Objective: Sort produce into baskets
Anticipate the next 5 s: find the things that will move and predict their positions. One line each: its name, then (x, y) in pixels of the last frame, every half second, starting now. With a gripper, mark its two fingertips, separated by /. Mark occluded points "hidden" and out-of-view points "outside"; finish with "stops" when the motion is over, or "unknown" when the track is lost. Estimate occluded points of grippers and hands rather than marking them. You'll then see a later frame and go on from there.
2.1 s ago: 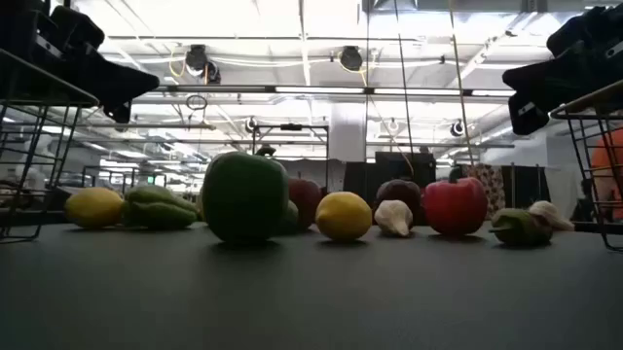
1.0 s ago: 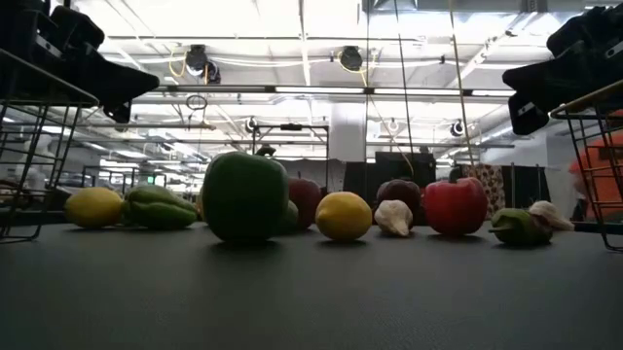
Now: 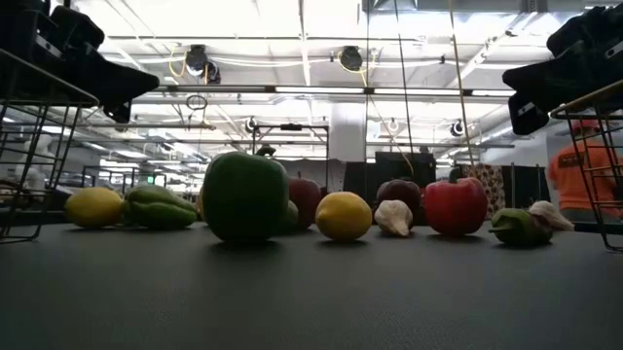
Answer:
left gripper: (159, 83)/(157, 79) (159, 83)/(157, 79) (159, 83)/(157, 79) (159, 83)/(157, 79) (159, 83)/(157, 79) (159, 83)/(157, 79) (159, 83)/(157, 79) (158, 75)/(156, 71) (162, 59)/(160, 55) (173, 49)/(174, 45) (185, 38)/(187, 35)

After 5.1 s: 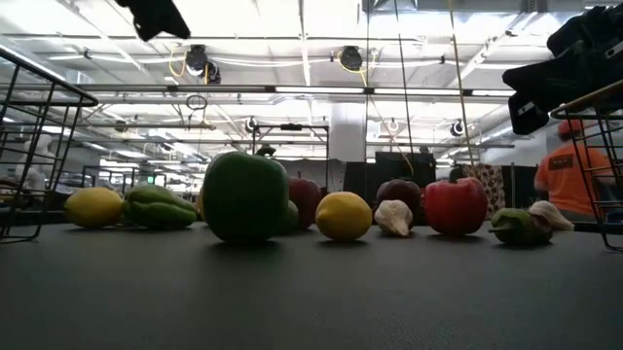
large green bell pepper: (245, 197) (245, 197) (245, 197) (245, 197) (245, 197) (245, 197) (245, 197) (245, 197) (245, 197) (245, 197) (237, 167)
left gripper: (187, 37)/(189, 34) (221, 65)/(224, 61) (251, 89)/(253, 85) (252, 91)/(254, 87) (248, 86)/(246, 69) (248, 80)/(241, 47) (256, 80)/(244, 38) (267, 106)/(258, 61) (279, 132)/(269, 82) (281, 153)/(273, 118) (264, 130)/(261, 114)
right gripper: (503, 78)/(505, 73) outside outside (349, 55)/(349, 50) (327, 68)/(326, 57) (305, 87)/(302, 72) (305, 95)/(303, 80) (333, 65)/(335, 50) (346, 51)/(349, 36) stops

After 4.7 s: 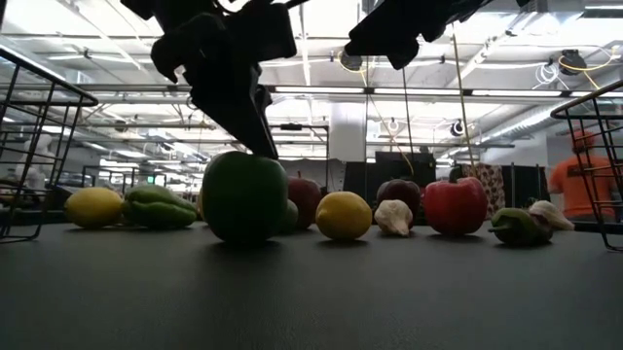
large green bell pepper: (244, 196) (230, 141) (216, 86) hidden hidden hidden hidden hidden hidden hidden hidden
left gripper: (276, 160)/(272, 141) (253, 103)/(252, 90) (229, 46)/(233, 39) outside outside outside outside outside outside outside (182, 18)/(185, 14)
right gripper: (346, 51)/(349, 36) (346, 51)/(349, 36) (346, 51)/(349, 36) (346, 51)/(350, 36) (346, 52)/(350, 37) (347, 52)/(350, 37) (347, 52)/(350, 37) (347, 52)/(350, 37) (351, 73)/(348, 61) (356, 105)/(355, 100) (365, 144)/(375, 144)

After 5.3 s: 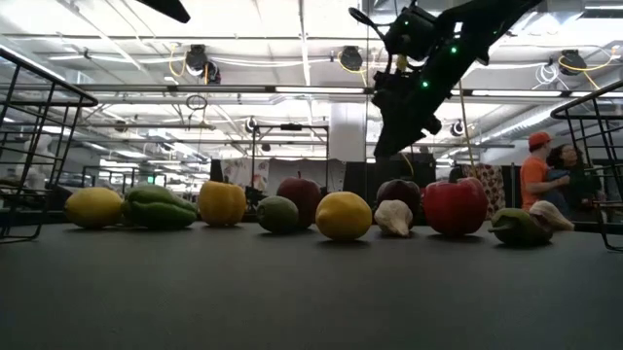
right gripper: (375, 156)/(386, 156) (376, 159)/(383, 157) (377, 173)/(386, 170) (378, 186)/(389, 183) (380, 192)/(393, 189) (385, 186)/(396, 184) (389, 180)/(399, 178) (392, 176)/(401, 175) (392, 173)/(403, 174) (393, 177)/(404, 178) (394, 185)/(405, 185)

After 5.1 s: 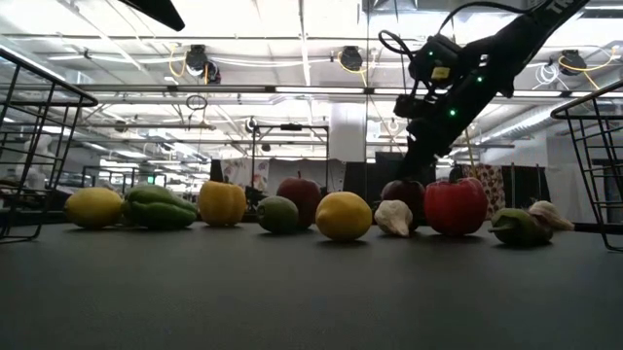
dark purple fruit: (403, 203) (396, 202) (390, 201) (384, 202) (379, 205) (375, 209) stops
left gripper: (180, 30)/(183, 26) (180, 30)/(183, 26) (180, 30)/(183, 26) (180, 30)/(183, 26) (181, 30)/(184, 26) (181, 30)/(184, 26) (182, 30)/(185, 26) (185, 35)/(188, 31) (188, 40)/(191, 36) (190, 42)/(193, 38) (192, 44)/(195, 40)
right gripper: (394, 187)/(405, 187) (399, 166)/(408, 166) (404, 146)/(410, 145) (399, 135)/(404, 134) (380, 138)/(385, 138) (360, 142)/(366, 143) (377, 128)/(381, 128) (387, 151)/(383, 149) (389, 178)/(379, 175) (388, 190)/(377, 188) (388, 203)/(375, 201)

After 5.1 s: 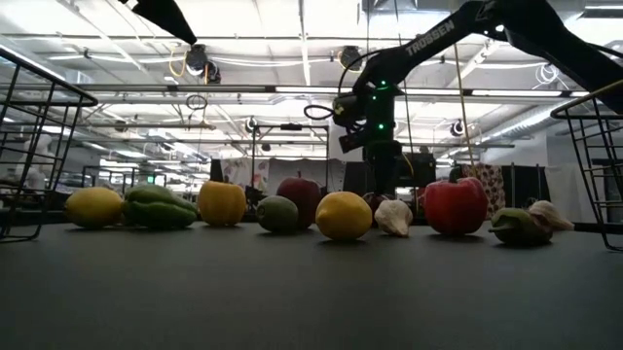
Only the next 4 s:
dark purple fruit: (376, 209) (395, 208) (432, 208) (472, 208) (499, 208) (505, 209) stops
left gripper: (193, 45)/(196, 41) (192, 46)/(195, 42) (190, 47)/(193, 43) (187, 48)/(190, 44) (189, 45)/(192, 41) (198, 35)/(201, 31) (207, 24)/(210, 21) stops
right gripper: (387, 205)/(375, 203) (393, 191)/(387, 188) (409, 179)/(402, 178) (426, 169)/(419, 169) (446, 163)/(438, 165) (468, 166)/(461, 166) (490, 168)/(485, 168) (506, 184)/(500, 182) (490, 199)/(481, 194)

